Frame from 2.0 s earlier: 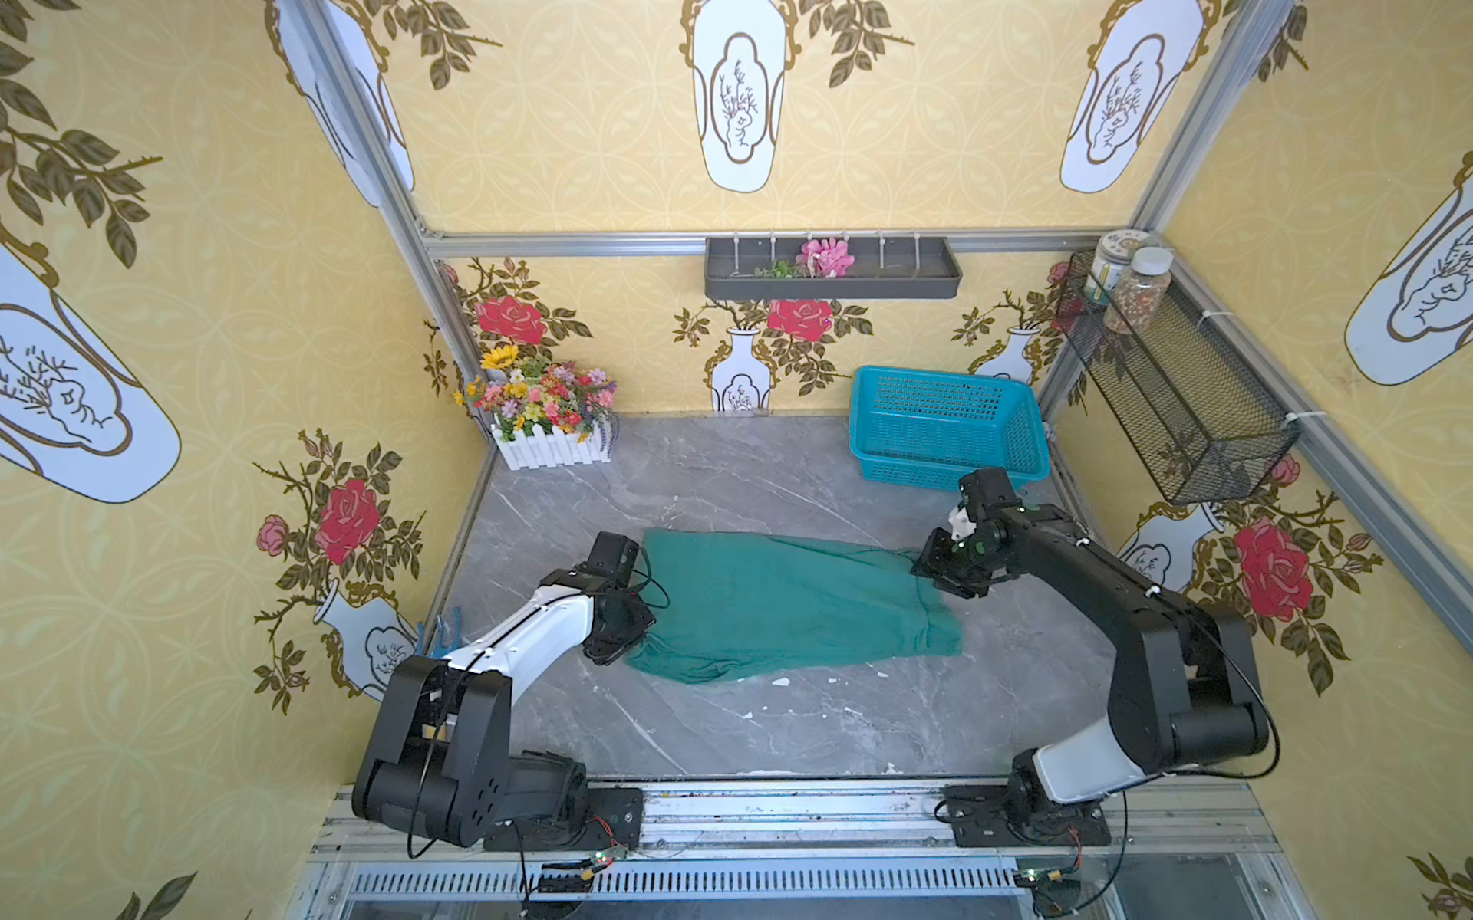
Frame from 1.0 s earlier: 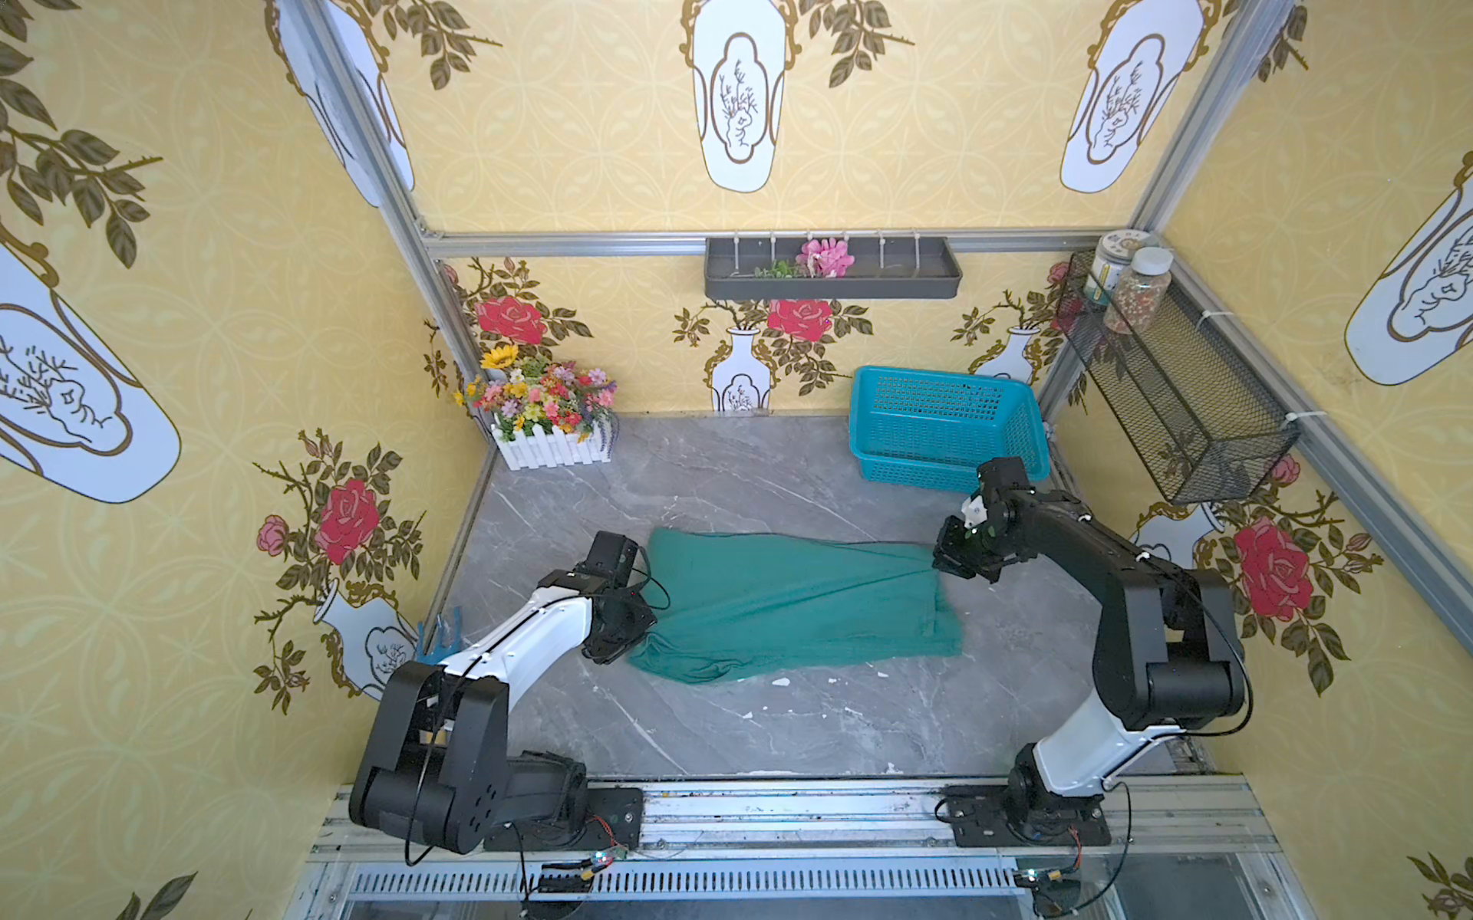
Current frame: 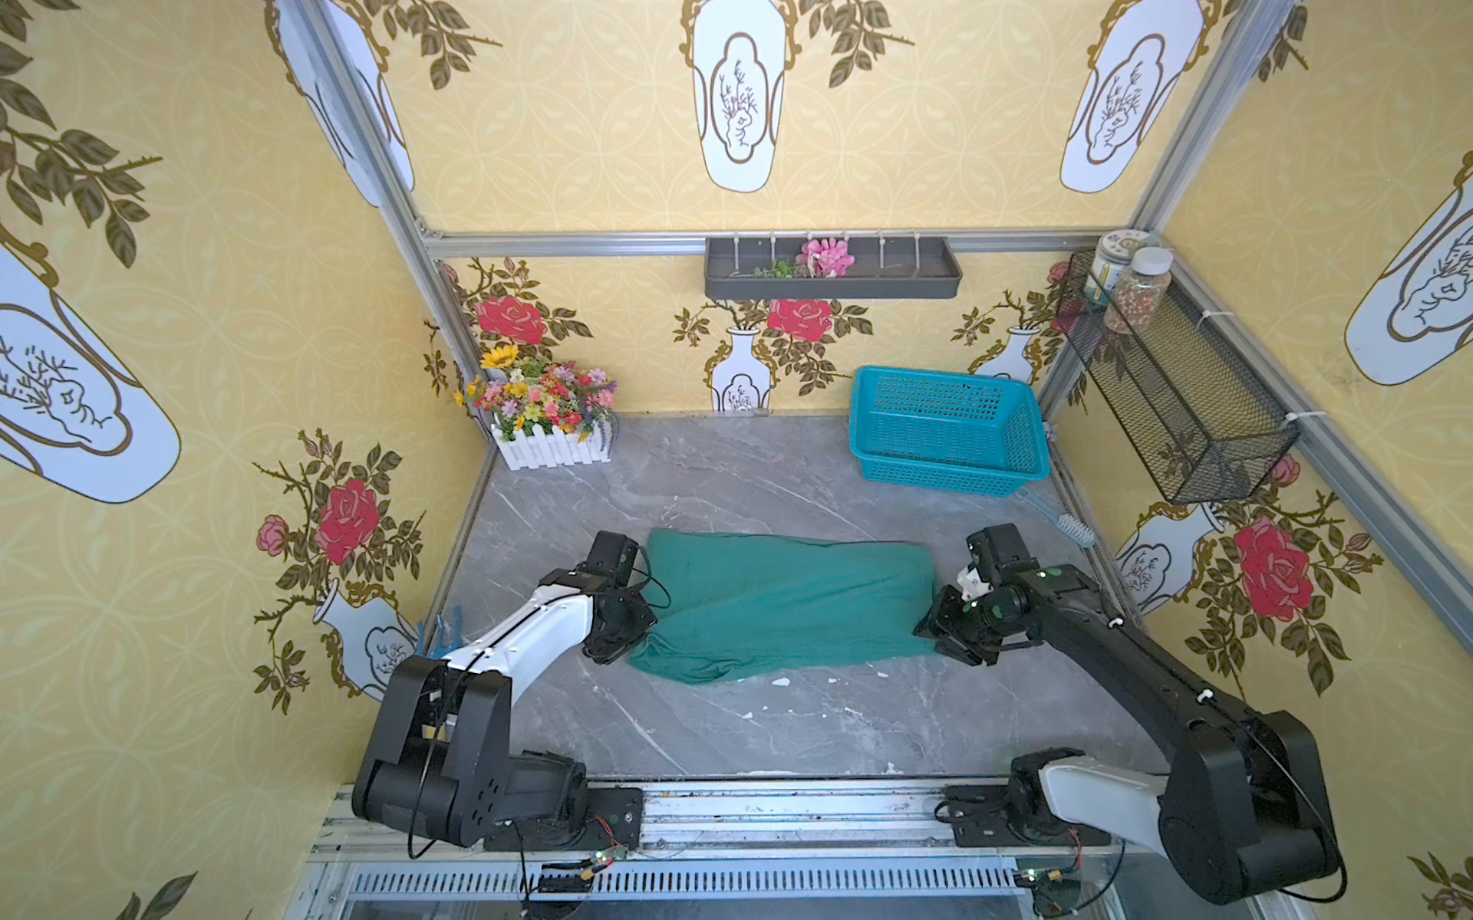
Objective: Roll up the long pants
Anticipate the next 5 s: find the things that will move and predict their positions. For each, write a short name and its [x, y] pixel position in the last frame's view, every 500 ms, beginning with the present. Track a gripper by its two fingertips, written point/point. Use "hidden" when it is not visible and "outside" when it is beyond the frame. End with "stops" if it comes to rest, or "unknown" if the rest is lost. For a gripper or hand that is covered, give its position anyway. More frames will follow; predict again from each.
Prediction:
robot's left gripper: [634, 637]/[637, 635] [634, 636]/[637, 634] [643, 636]/[645, 634] [615, 627]/[644, 606] [667, 631]/[676, 623] [656, 666]/[671, 652] [683, 592]/[701, 577] [689, 621]/[704, 607] [701, 581]/[716, 567] [701, 601]/[713, 588] [700, 602]/[710, 588]
robot's right gripper: [915, 631]/[935, 646] [933, 626]/[935, 628] [958, 651]/[961, 653] [959, 647]/[962, 649] [963, 644]/[966, 646] [959, 633]/[996, 658] [919, 569]/[945, 581] [926, 574]/[934, 578] [860, 533]/[875, 537] [850, 565]/[864, 570] [865, 527]/[895, 534]

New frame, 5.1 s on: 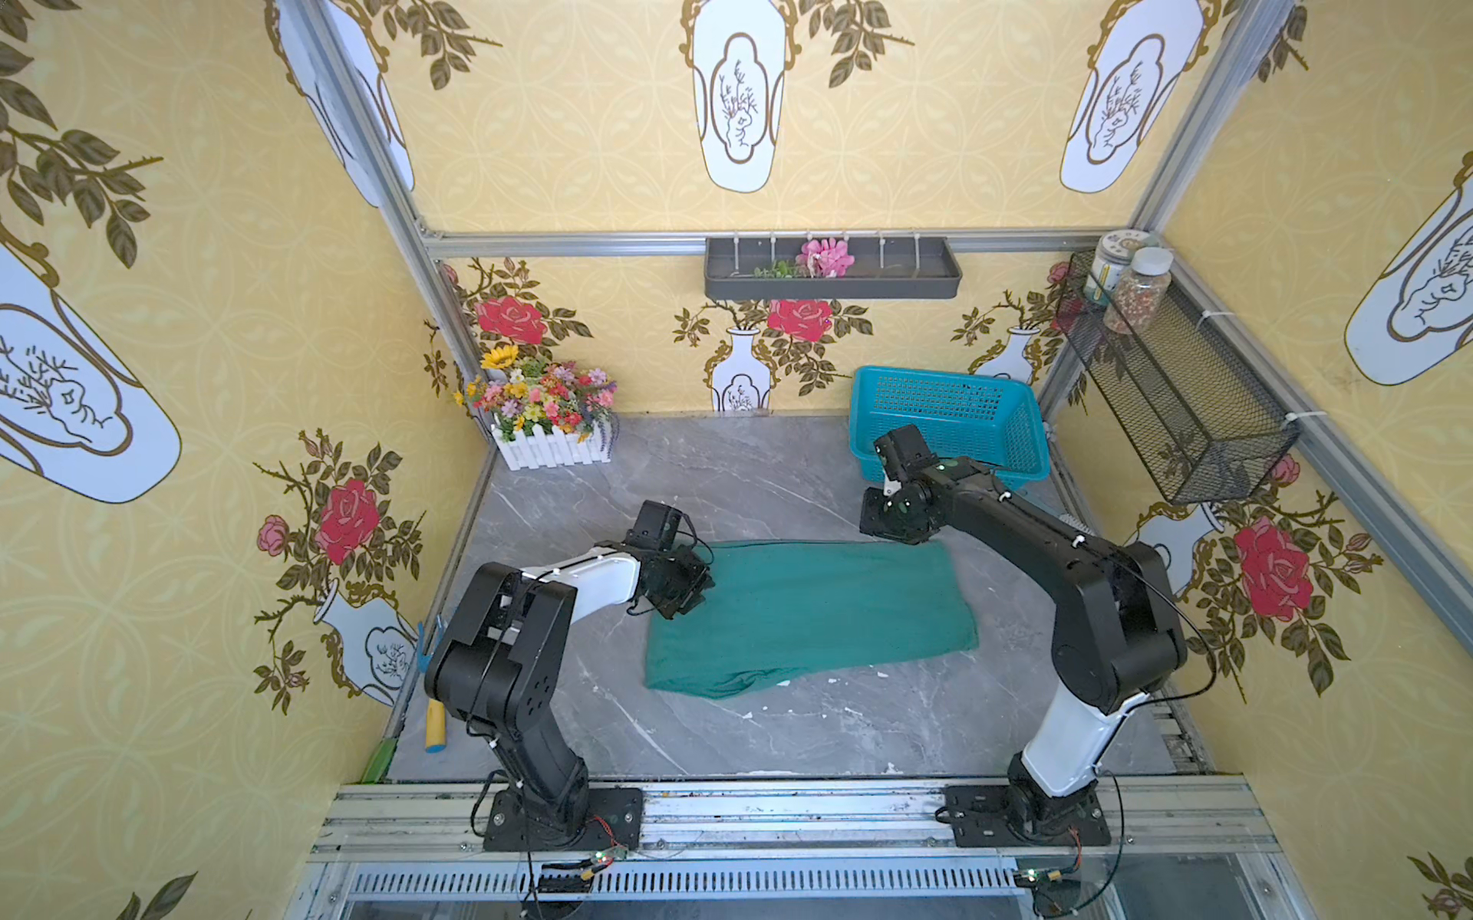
green long pants: [799, 612] [798, 613] [797, 613] [795, 615] [786, 619] [756, 614] [716, 604] [709, 602] stops
robot's left gripper: [700, 601]/[710, 588] [699, 602]/[709, 589] [697, 604]/[707, 591] [697, 604]/[706, 592] [685, 586]/[701, 567] [661, 579]/[678, 561] [655, 591]/[672, 575] [631, 568]/[642, 559] [614, 617]/[624, 609] [618, 643]/[629, 632] [575, 571]/[587, 548]
robot's right gripper: [862, 524]/[888, 530] [890, 558]/[912, 566] [867, 582]/[896, 589] [922, 619]/[954, 635] [907, 604]/[932, 613] [885, 586]/[911, 590] [809, 539]/[844, 539] [847, 567]/[864, 570] [834, 542]/[852, 545] [806, 511]/[843, 513] [711, 661]/[745, 622]

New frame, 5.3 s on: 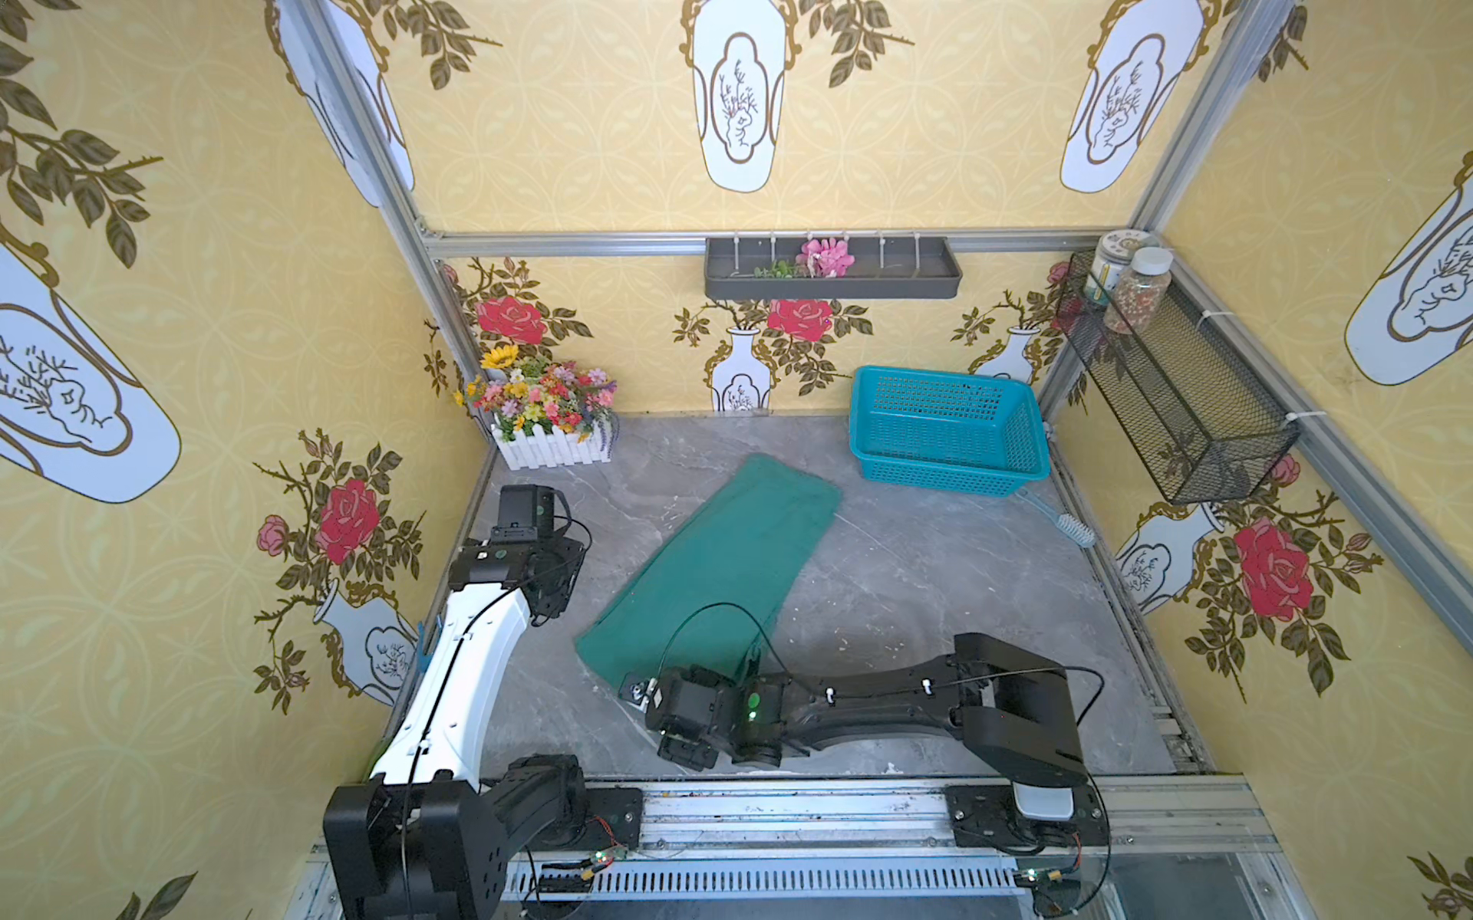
green long pants: [714, 591] [714, 590] [721, 584] [733, 573] [740, 575] stops
robot's left gripper: [560, 586]/[569, 559] [557, 601]/[567, 572] [552, 591]/[562, 563] [600, 614]/[615, 585] [621, 702]/[636, 664] [654, 694]/[668, 658] [671, 684]/[681, 659] [687, 671]/[689, 666] [688, 672]/[690, 667] [686, 673]/[689, 668] [657, 641]/[681, 583]
robot's right gripper: [668, 735]/[687, 684] [653, 740]/[667, 694] [683, 704]/[683, 702] [721, 676]/[723, 672] [727, 688]/[730, 684] [727, 689]/[730, 685] [730, 689]/[733, 684] [726, 710]/[741, 688] [718, 719]/[740, 677] [721, 694]/[723, 690] [718, 679]/[721, 676]

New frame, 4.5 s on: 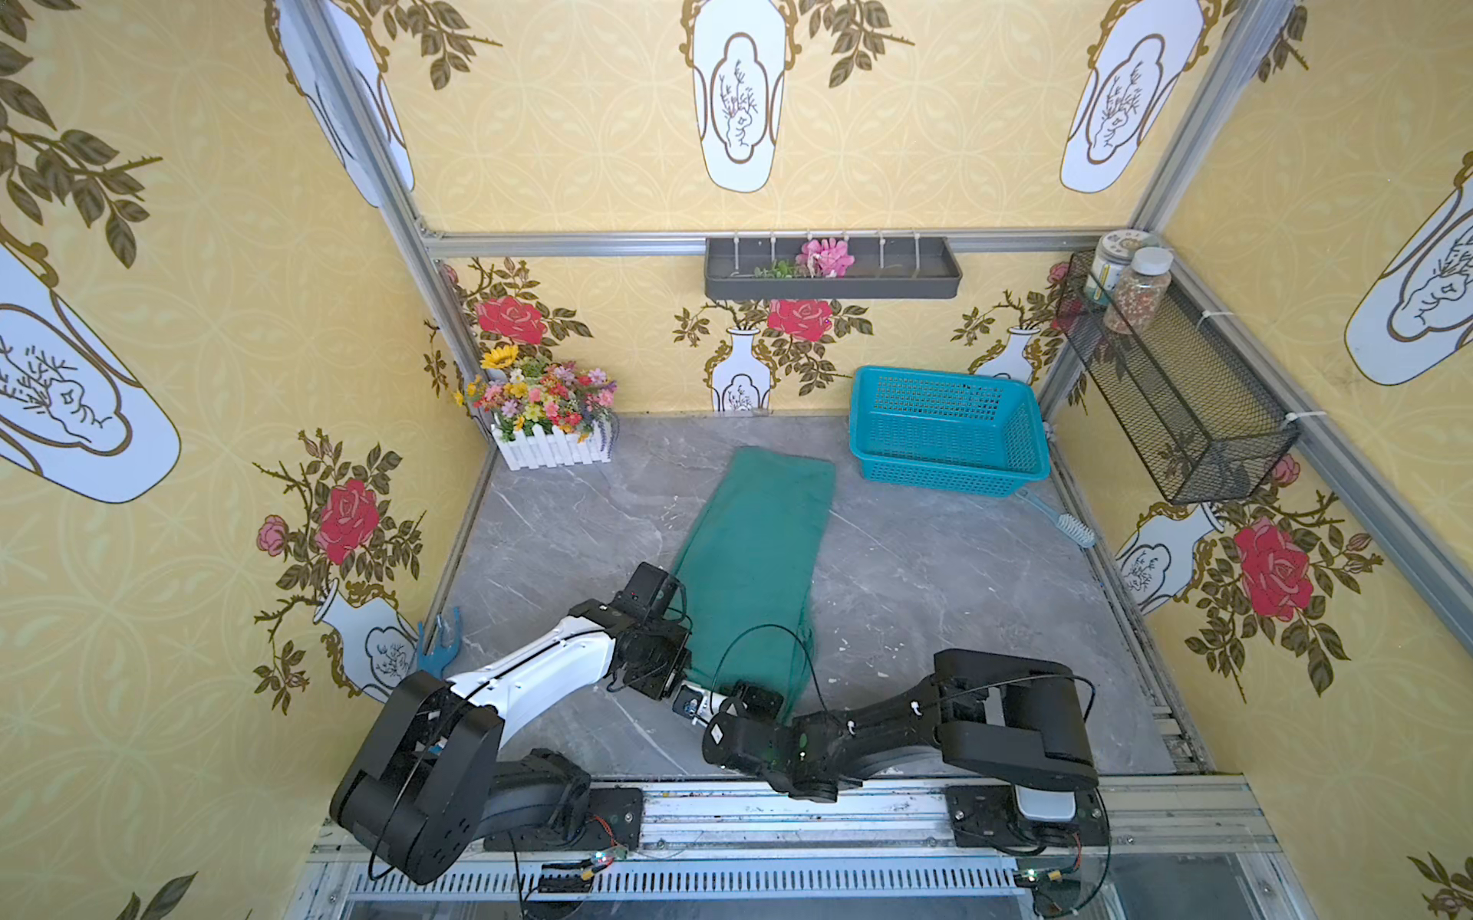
robot's left gripper: [686, 673]/[689, 668] [657, 641]/[681, 583] [636, 675]/[649, 638] [674, 679]/[688, 643] [685, 686]/[699, 646] [708, 678]/[719, 650] [718, 677]/[729, 650] [718, 677]/[729, 650] [717, 677]/[728, 650] [680, 672]/[698, 623] [673, 686]/[692, 636]
robot's right gripper: [721, 694]/[723, 690] [718, 679]/[721, 676] [722, 678]/[725, 677] [713, 667]/[716, 667] [714, 668]/[716, 668] [718, 656]/[732, 656] [733, 656]/[767, 626] [741, 704]/[753, 661] [749, 669]/[754, 654] stops

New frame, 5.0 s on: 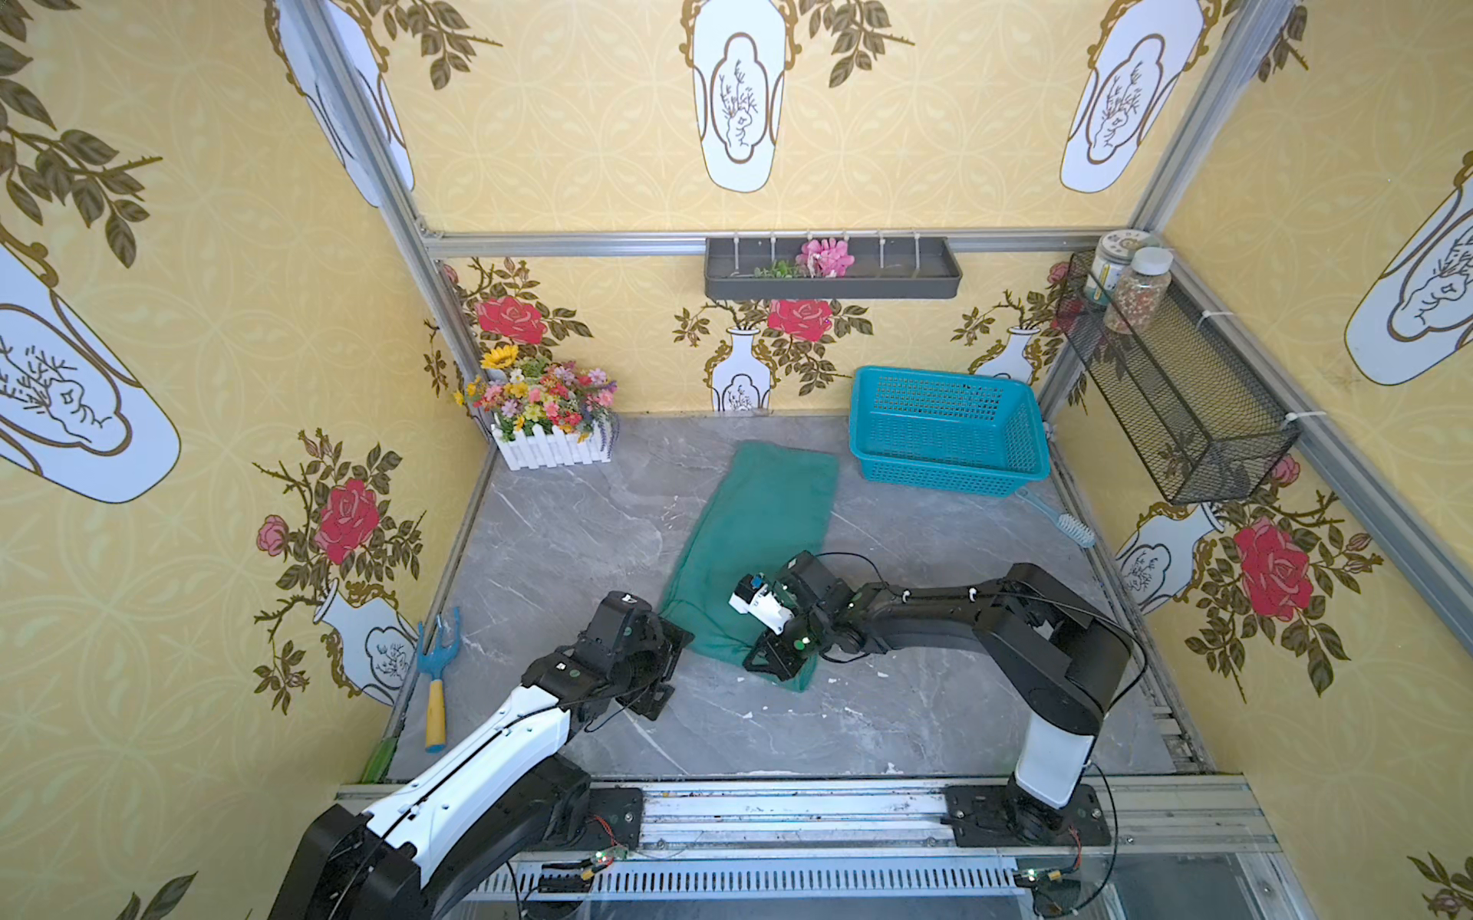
robot's left gripper: [673, 686]/[692, 636] [699, 668]/[714, 633] [712, 645]/[715, 638] [718, 643]/[720, 638] [718, 644]/[721, 639] [712, 639]/[721, 624] [688, 637]/[707, 599] [687, 658]/[704, 620] [694, 655]/[709, 622] [696, 647]/[707, 621] [708, 631]/[710, 626]
robot's right gripper: [744, 667]/[748, 663] [739, 667]/[742, 665] [740, 662]/[746, 659] [723, 680]/[749, 637] [739, 684]/[754, 646] [741, 658]/[743, 653] [733, 666]/[736, 662] [723, 656]/[726, 655] [711, 640]/[714, 641] [713, 642]/[716, 643] [716, 628]/[732, 632]

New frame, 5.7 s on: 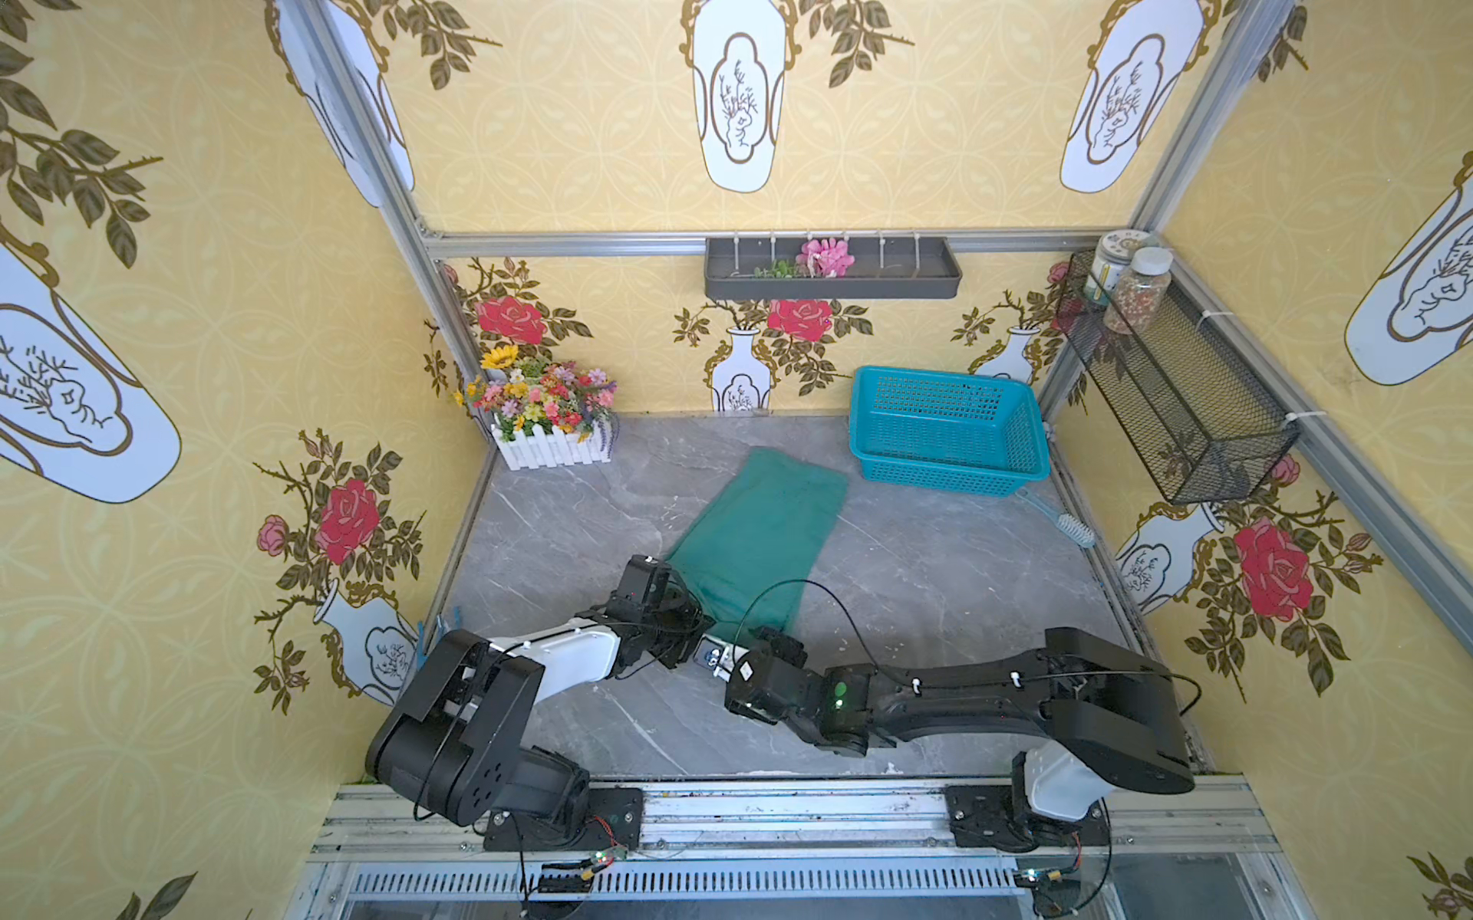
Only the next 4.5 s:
robot's left gripper: [708, 630]/[711, 623] [708, 631]/[711, 624] [687, 619]/[701, 588] [680, 642]/[697, 605] [688, 645]/[704, 612] [698, 627]/[701, 622] [696, 630]/[700, 622] [696, 631]/[700, 623] [679, 630]/[692, 604] [666, 643]/[686, 603]
robot's right gripper: [730, 676]/[751, 632] [734, 657]/[741, 634] [743, 639]/[747, 631] [737, 644]/[742, 639] [735, 655]/[738, 654] [733, 651]/[746, 645] [726, 692]/[752, 642] [728, 672]/[738, 639] [721, 654]/[725, 645] [720, 665]/[724, 660]

